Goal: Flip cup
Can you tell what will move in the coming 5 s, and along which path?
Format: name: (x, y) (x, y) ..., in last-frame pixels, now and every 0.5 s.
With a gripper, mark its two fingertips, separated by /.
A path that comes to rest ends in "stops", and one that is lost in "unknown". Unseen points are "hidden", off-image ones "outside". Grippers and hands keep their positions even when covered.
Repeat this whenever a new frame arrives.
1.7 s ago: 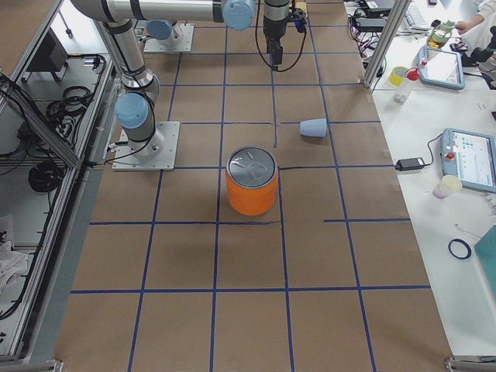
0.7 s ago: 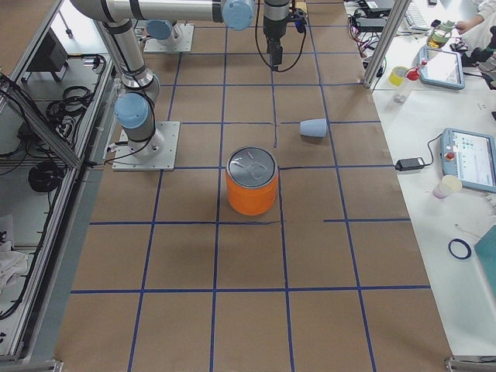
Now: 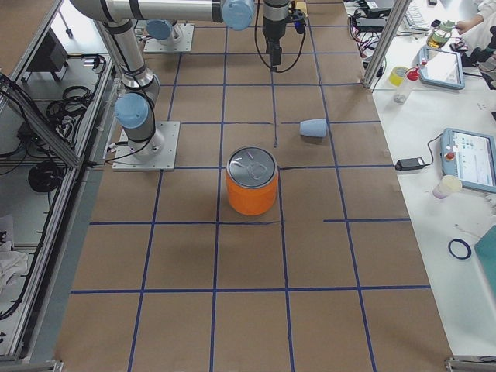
light blue cup: (314, 128) (314, 128) (314, 128) (314, 128) (314, 128) (314, 128) (315, 128) (315, 120) (306, 92) (296, 64) (292, 62)
robot's right gripper: (269, 55)/(273, 71) (283, 64)/(287, 80) (294, 77)/(298, 93) (305, 100)/(305, 116) (311, 111)/(309, 127) (314, 119)/(313, 134) (319, 121)/(319, 137) (321, 117)/(322, 130) (313, 83)/(319, 94) (293, 59)/(306, 63) (283, 58)/(298, 57)

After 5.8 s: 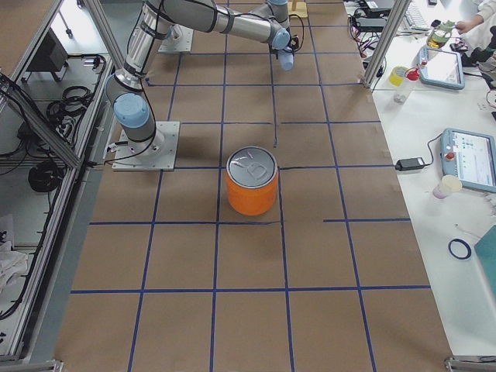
light blue cup: (285, 59) (283, 58) (283, 60) (283, 61) (284, 62) (283, 62) (283, 62) (283, 61) (283, 61) (286, 58) (293, 50)
robot's left gripper: outside outside outside outside outside outside (282, 2)/(284, 8) (283, 30)/(284, 33) (284, 47)/(286, 45) (285, 54)/(287, 52) (289, 52)/(290, 51)
robot's right gripper: (278, 58)/(292, 56) (276, 57)/(290, 55) (275, 59)/(289, 56) (275, 59)/(289, 56) (275, 56)/(292, 54) (281, 54)/(298, 57) (293, 65)/(307, 76) (288, 58)/(297, 72) (275, 54)/(281, 68) (276, 57)/(283, 71) (277, 58)/(284, 71)

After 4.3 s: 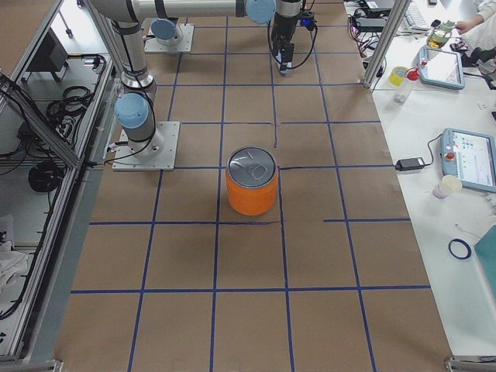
light blue cup: (284, 61) (290, 53) (297, 45) (296, 39) (296, 32) stops
robot's left gripper: (285, 52)/(287, 49) (286, 55)/(287, 54) (302, 38)/(302, 38) (307, 20)/(307, 20) (300, 23)/(300, 24) (300, 28)/(300, 29) (302, 16)/(303, 24) outside/(299, 6) outside outside outside

